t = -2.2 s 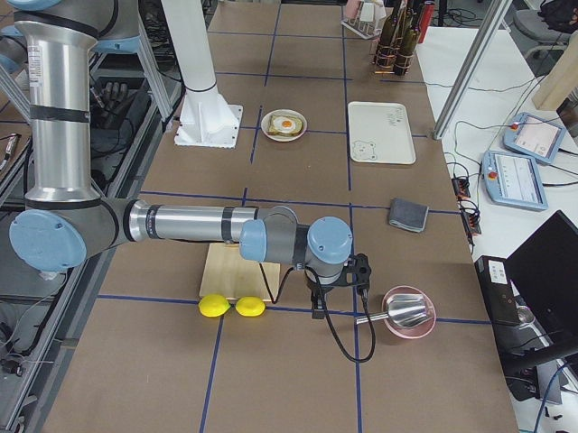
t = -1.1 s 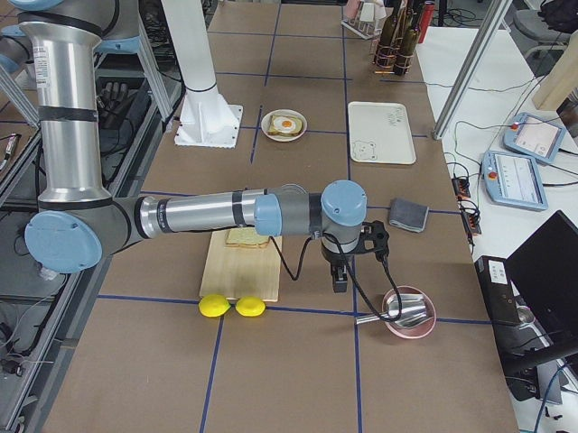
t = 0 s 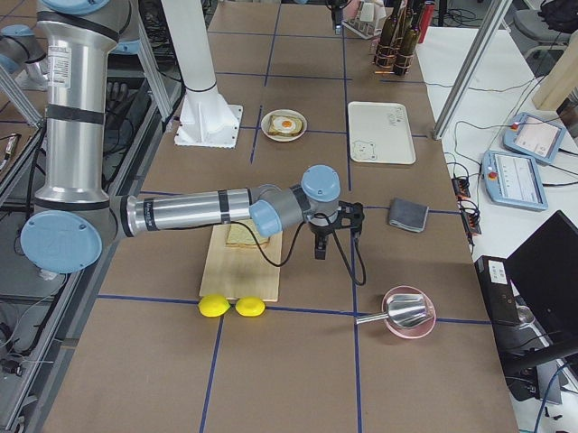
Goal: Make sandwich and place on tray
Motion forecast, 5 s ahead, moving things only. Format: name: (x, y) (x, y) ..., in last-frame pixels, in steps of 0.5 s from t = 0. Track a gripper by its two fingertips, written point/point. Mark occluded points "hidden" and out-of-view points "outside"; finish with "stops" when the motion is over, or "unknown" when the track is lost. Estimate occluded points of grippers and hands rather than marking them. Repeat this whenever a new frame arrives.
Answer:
slice of bread: (248, 234) (248, 234) (248, 234) (248, 234) (248, 234) (248, 234) (248, 234) (248, 234) (248, 236) (253, 229) (258, 221)
robot's left gripper: (332, 32)/(335, 37) (321, 54)/(325, 58) (313, 69)/(318, 72) (311, 73)/(316, 76) (310, 76)/(316, 80) stops
robot's right gripper: (323, 226)/(320, 253) (292, 212)/(288, 236) (280, 212)/(276, 235) (266, 222)/(263, 246) (256, 230)/(254, 252) (247, 235)/(245, 254) (245, 238)/(243, 252) (244, 239)/(243, 252) (243, 245)/(243, 249) (245, 241)/(245, 244) (251, 233)/(250, 235)

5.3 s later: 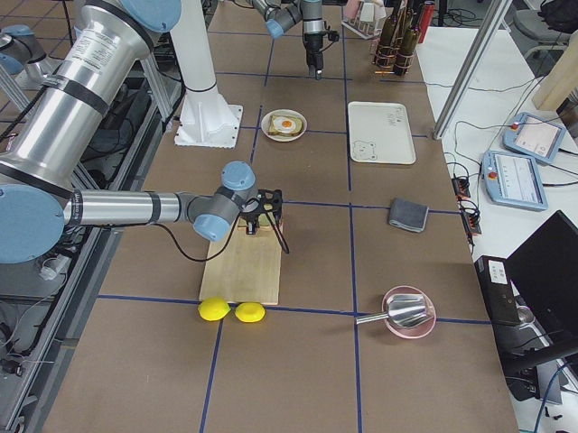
slice of bread: (260, 216) (282, 190) (288, 158) (291, 125) (294, 116) (294, 118) (292, 120) (290, 121) stops
robot's left gripper: (310, 77)/(316, 81) (311, 78)/(317, 82) (310, 78)/(316, 82) (310, 78)/(316, 82) (310, 79)/(316, 82) (309, 79)/(315, 83) (304, 88)/(309, 93) (294, 99)/(296, 103) (284, 109)/(286, 113) (281, 113)/(282, 116) (280, 115)/(281, 116)
robot's right gripper: (256, 226)/(256, 228) (276, 193)/(276, 195) (296, 152)/(296, 154) (290, 126)/(290, 127) (290, 120)/(290, 121) (289, 124)/(289, 126) (289, 115)/(289, 125) (301, 104)/(299, 124) (308, 108)/(305, 128) stops

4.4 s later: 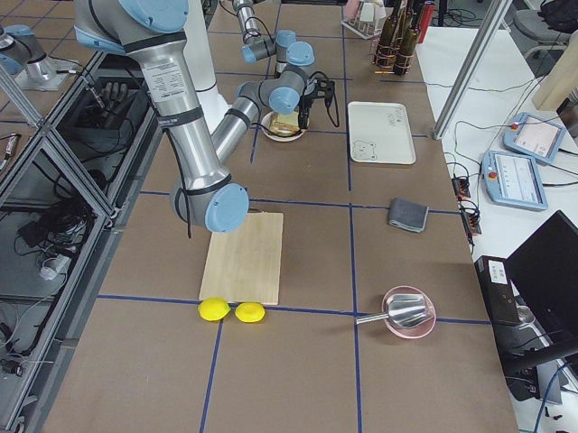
slice of bread: (286, 120) (286, 120) (290, 117) (306, 114) (335, 110) (363, 106) (373, 110) (383, 114) (387, 116) stops
white plate with bread and fried egg: (284, 125) (284, 125) (288, 124) (304, 122) (330, 118) (355, 115) (366, 119) (377, 124) (382, 127) stops
robot's left gripper: (281, 112)/(282, 116) (280, 115)/(281, 116) (281, 113)/(281, 114) (289, 107)/(289, 107) (307, 101)/(307, 101) (333, 106)/(334, 107) (354, 111)/(355, 111) (360, 117)/(361, 117) (360, 119)/(361, 119) (341, 103)/(354, 104) (332, 71)/(340, 76)
robot's right gripper: (308, 109)/(305, 128) (309, 110)/(306, 130) (311, 117)/(308, 136) (308, 128)/(308, 146) (305, 153)/(308, 171) (304, 180)/(311, 200) (306, 203)/(313, 227) (307, 208)/(314, 233) (309, 208)/(315, 233) (310, 210)/(316, 235) (312, 239)/(318, 267)

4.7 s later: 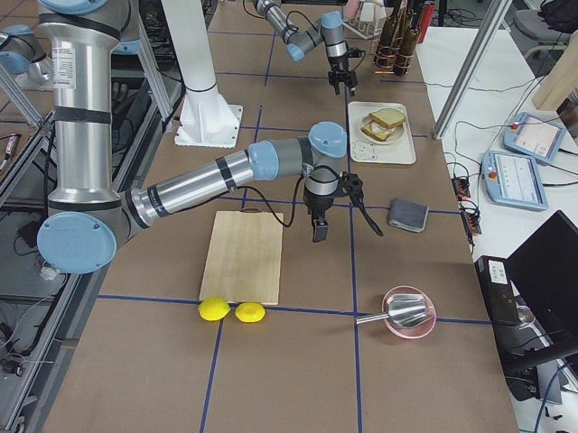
robot's left gripper: (334, 91)/(347, 94) (335, 57)/(341, 64) (340, 29)/(340, 39) (335, 1)/(333, 10) outside stops
robot's right gripper: (311, 219)/(316, 245) (311, 251)/(318, 281) (313, 255)/(318, 285) (313, 254)/(315, 285) (313, 255)/(314, 286) (314, 262)/(312, 294) (314, 272)/(312, 305) (315, 275)/(312, 309) (309, 283)/(307, 317) stops

